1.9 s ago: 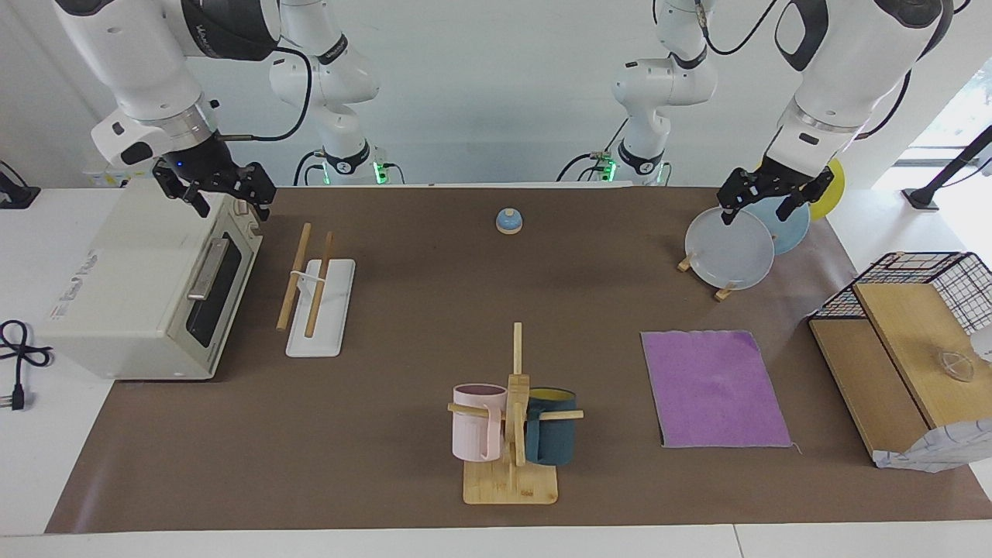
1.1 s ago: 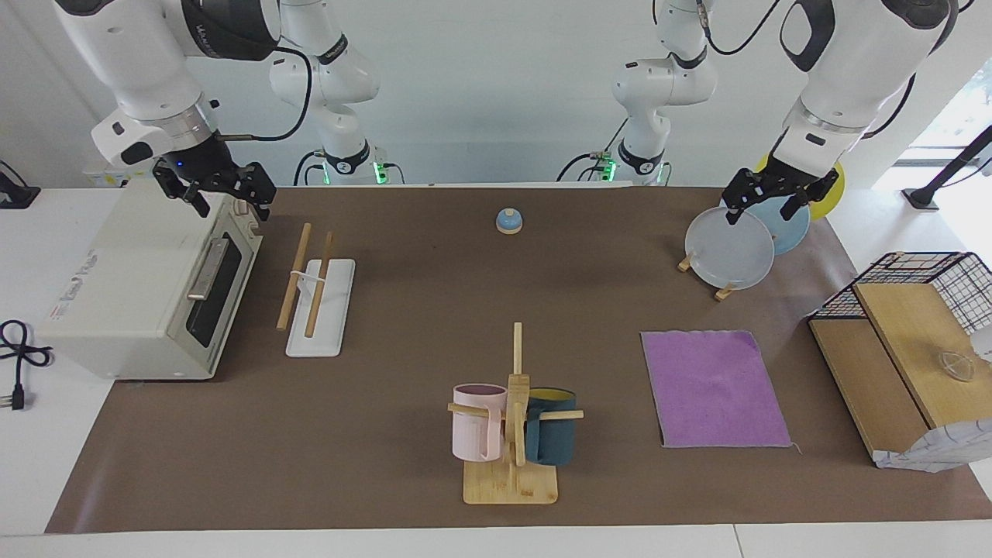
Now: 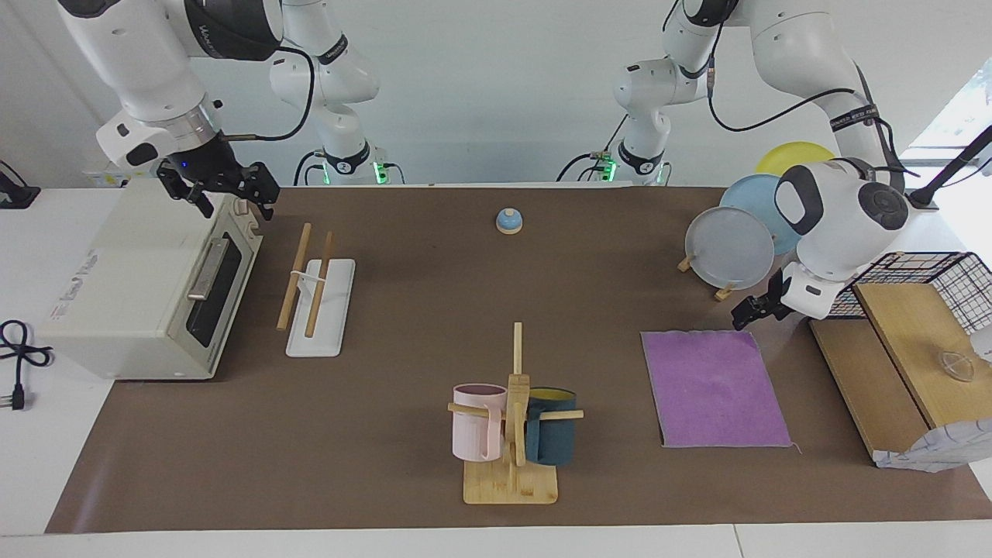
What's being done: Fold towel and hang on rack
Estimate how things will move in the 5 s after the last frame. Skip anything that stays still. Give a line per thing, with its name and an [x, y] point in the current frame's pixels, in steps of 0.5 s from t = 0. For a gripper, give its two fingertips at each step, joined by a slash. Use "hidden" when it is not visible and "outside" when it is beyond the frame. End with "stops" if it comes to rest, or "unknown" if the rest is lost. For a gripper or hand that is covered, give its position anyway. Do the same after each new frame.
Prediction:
purple and grey towel: [715, 387] [715, 387] [715, 387] [715, 387] [715, 387] [715, 388] [713, 389] [695, 386] [677, 383] stops
robot's left gripper: [741, 329]/[778, 318] [735, 332]/[766, 323] [737, 340]/[763, 331] [747, 338]/[750, 337] [749, 337]/[749, 337] [754, 335]/[755, 335] [697, 327]/[698, 327] [640, 319]/[651, 322] [649, 311]/[692, 319] [662, 336]/[700, 340] [657, 344]/[692, 346]
robot's right gripper: [219, 215]/[274, 216] [290, 237]/[342, 233] [343, 250]/[397, 246] [430, 250]/[483, 246] [472, 253]/[525, 251] [518, 257]/[570, 255] [520, 260]/[572, 258] [521, 265]/[572, 263] [533, 274]/[582, 269] [537, 277]/[587, 271] [540, 311]/[588, 306]

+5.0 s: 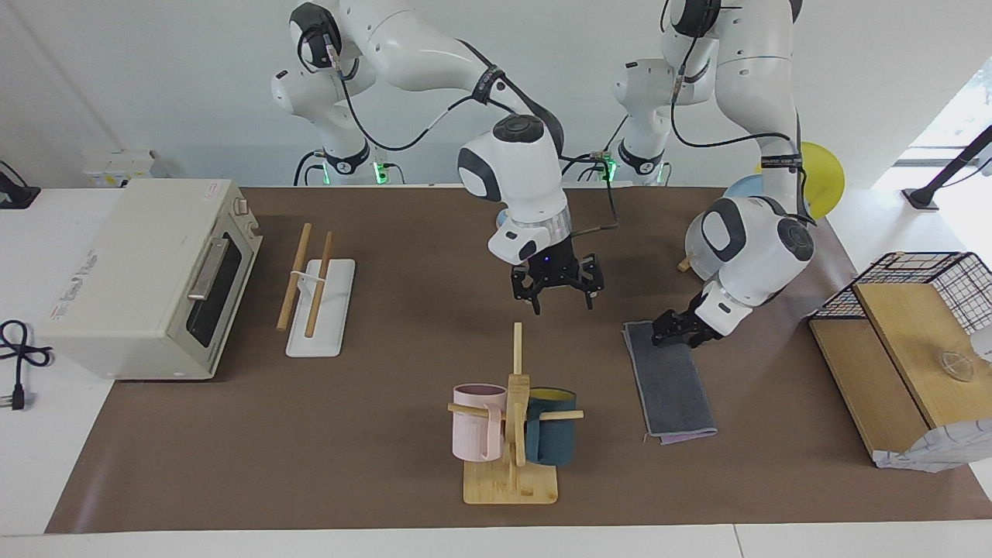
purple and grey towel: [670, 381] [670, 381] [671, 382] [671, 383] [671, 383] [675, 381] [659, 349] [647, 333] stops
robot's left gripper: [657, 344]/[692, 346] [659, 348]/[690, 350] [663, 351]/[683, 353] [669, 354]/[671, 354] [673, 353]/[675, 353] [669, 351]/[670, 351] [660, 336]/[660, 335] [662, 326]/[662, 324] [664, 317]/[663, 315] [669, 325]/[668, 323] [668, 325]/[667, 323]
robot's right gripper: [540, 312]/[588, 306] [541, 312]/[590, 306] [547, 309]/[596, 302] [548, 309]/[598, 302] [548, 309]/[598, 302] [554, 309]/[604, 302] [564, 306]/[612, 299] [590, 302]/[627, 306] [591, 317]/[619, 328] [608, 304]/[636, 315] [609, 314]/[631, 330]

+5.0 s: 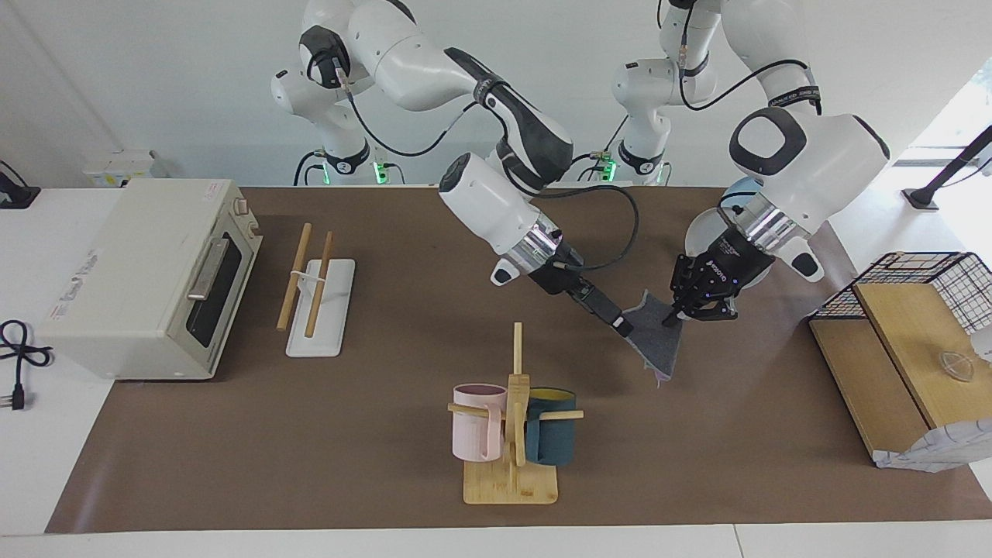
purple and grey towel: [653, 335] [651, 336] [651, 336] [647, 335] [646, 335] [554, 324] [447, 309] [365, 289] [319, 274] [299, 273] [298, 273]
robot's left gripper: [668, 325]/[667, 323] [670, 327]/[668, 325] [669, 327]/[668, 325] [665, 327]/[664, 325] [660, 326]/[658, 324] [660, 330]/[650, 316] [674, 337]/[647, 299] [693, 331]/[685, 301] [703, 315]/[728, 296] [717, 275]/[761, 267] [719, 247]/[767, 242]
robot's right gripper: [606, 315]/[629, 331] [630, 297]/[652, 312] [633, 313]/[645, 322] [638, 322]/[646, 328] [633, 324]/[634, 325] [574, 325]/[575, 326] [438, 285]/[439, 285] [353, 266]/[354, 266] [282, 253]/[283, 253] [258, 263]/[259, 263] [251, 263]/[262, 261]

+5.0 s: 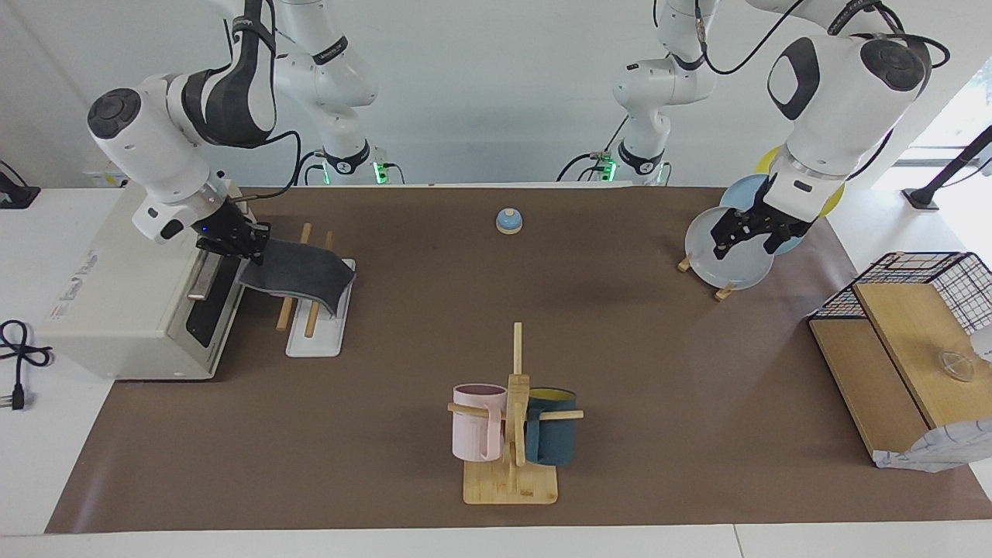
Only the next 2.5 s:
robot's right gripper: [250, 263]/[262, 261] [218, 260]/[267, 253] [224, 253]/[277, 245] [239, 236]/[295, 230] [235, 213]/[293, 208] [227, 193]/[286, 189]

